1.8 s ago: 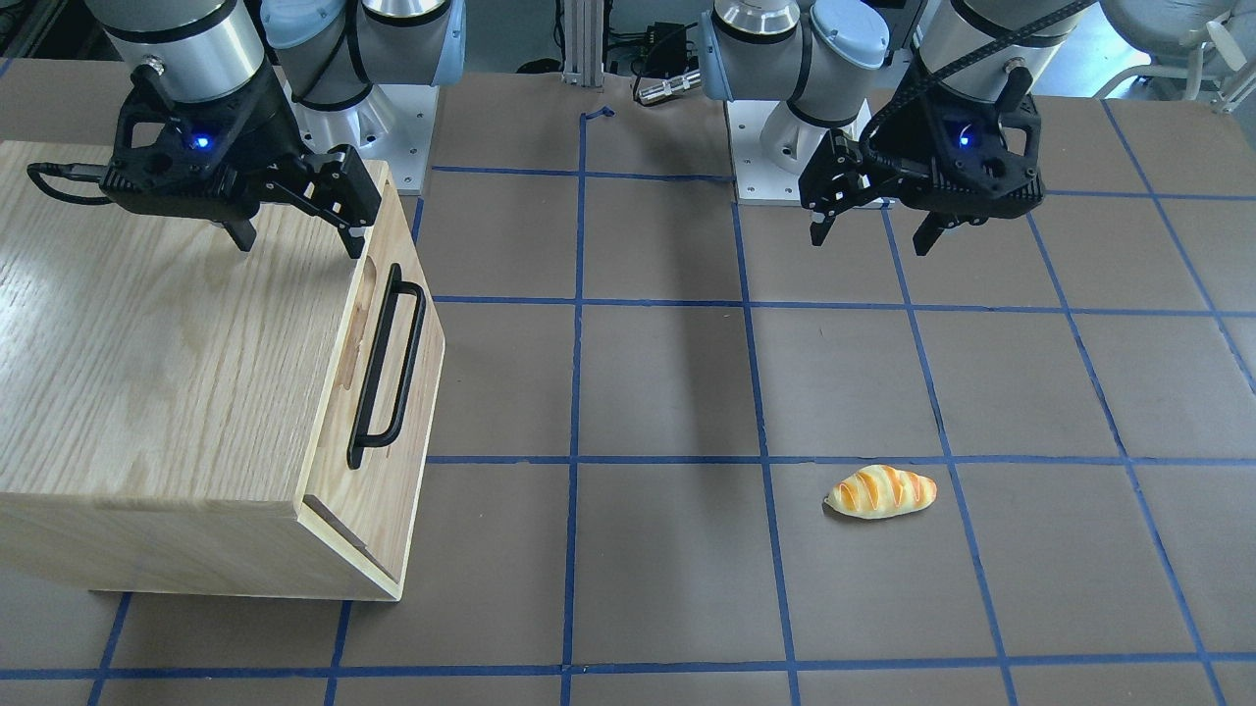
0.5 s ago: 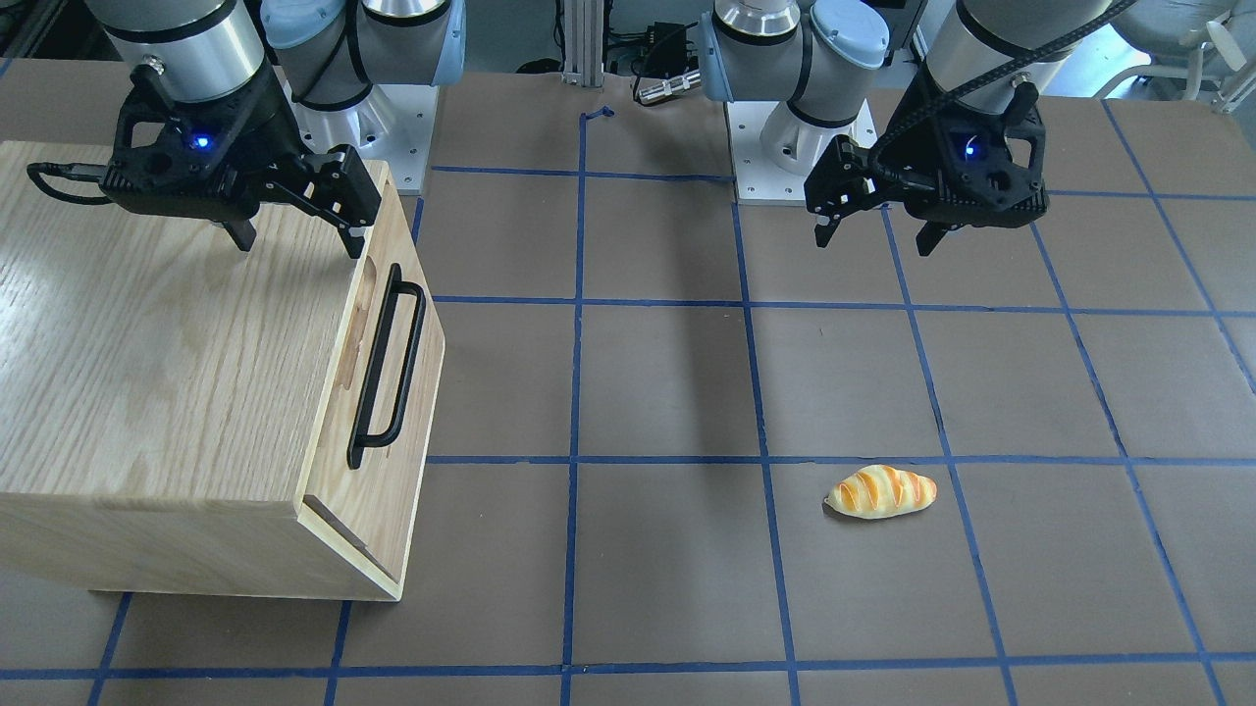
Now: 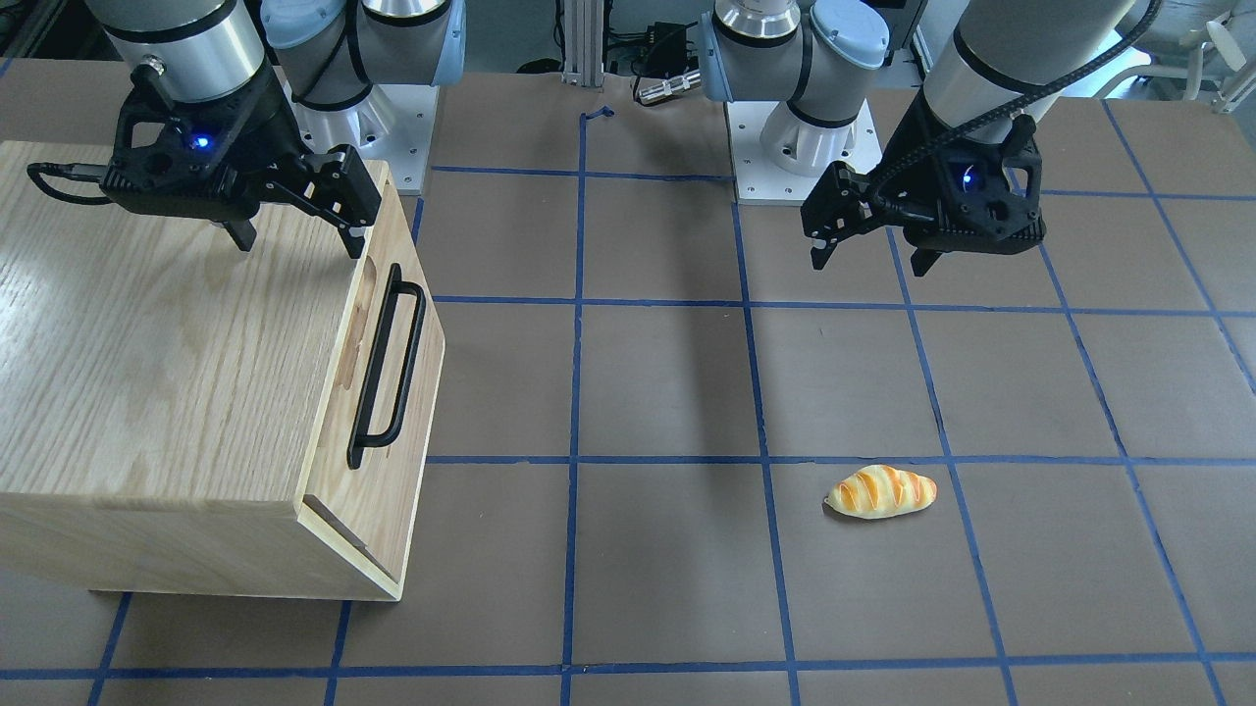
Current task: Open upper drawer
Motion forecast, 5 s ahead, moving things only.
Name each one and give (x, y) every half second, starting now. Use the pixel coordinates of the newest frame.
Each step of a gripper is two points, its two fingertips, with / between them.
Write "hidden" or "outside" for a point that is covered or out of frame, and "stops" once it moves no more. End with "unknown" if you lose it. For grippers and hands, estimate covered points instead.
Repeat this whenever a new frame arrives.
robot's left gripper: (909, 268)/(818, 262) (869, 305)/(779, 294) (759, 350)/(668, 327) (642, 359)/(551, 335) (573, 365)/(481, 349) (520, 366)/(427, 356) (494, 366)/(401, 359) (490, 368)/(398, 362) (491, 371)/(401, 367) (498, 374)/(407, 371) (503, 378)/(414, 375)

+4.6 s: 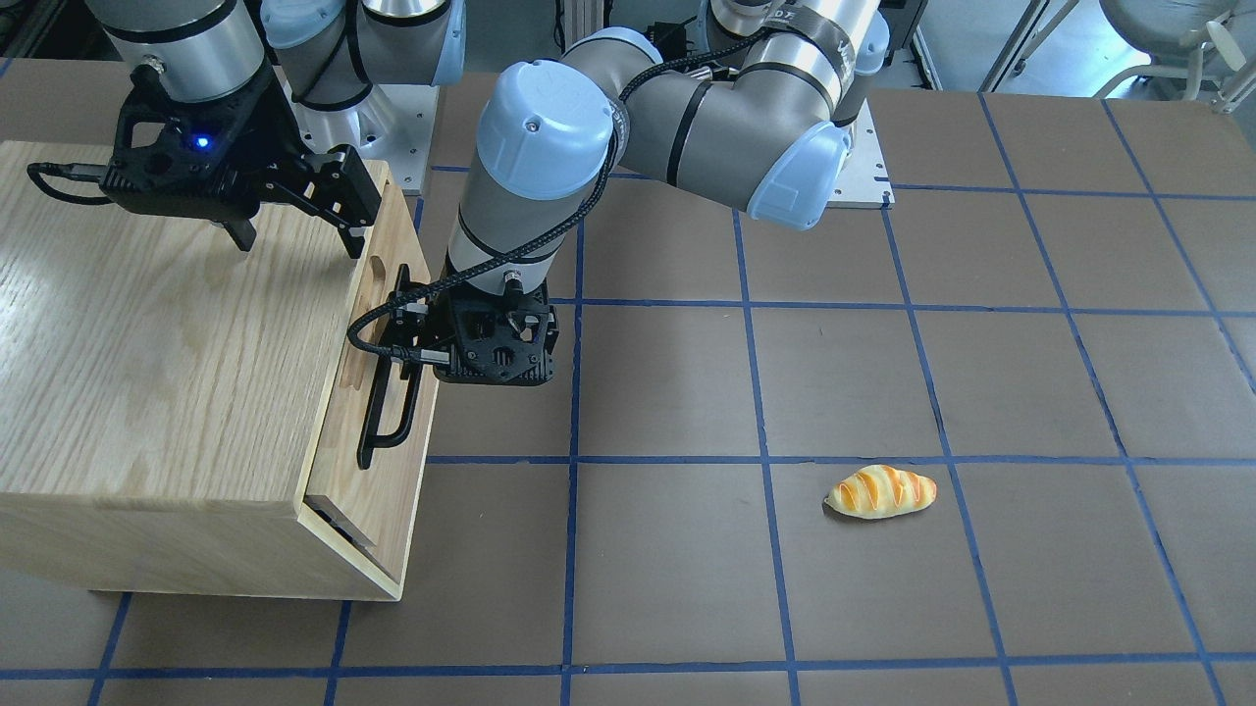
wooden upper drawer with black handle: (247, 369) (255, 369) (262, 369) (269, 369) (299, 369) (329, 369) (361, 369) (396, 371) (410, 371) (423, 371) (431, 371)
robot's left gripper: (499, 376)/(409, 373) (506, 379)/(416, 376) (510, 379)/(420, 378) (521, 373)/(431, 372) (542, 377)/(453, 377) (570, 388)/(482, 391) (607, 400)/(519, 407) (633, 403)/(547, 412) (647, 405)/(560, 413) (661, 408)/(574, 417) (670, 409)/(583, 419)

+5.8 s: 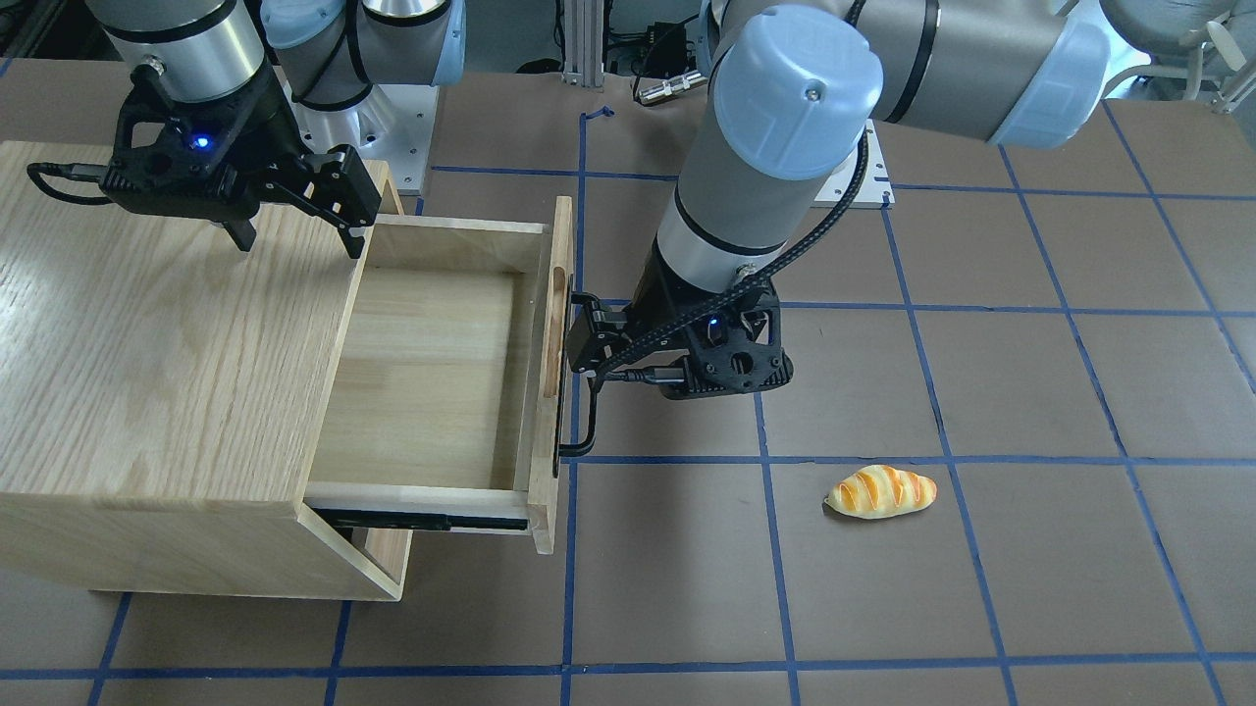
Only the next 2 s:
robot's left gripper: (690, 374)/(599, 384) (800, 362)/(701, 369) (966, 343)/(860, 337) (978, 276)/(874, 272) (955, 262)/(854, 255)

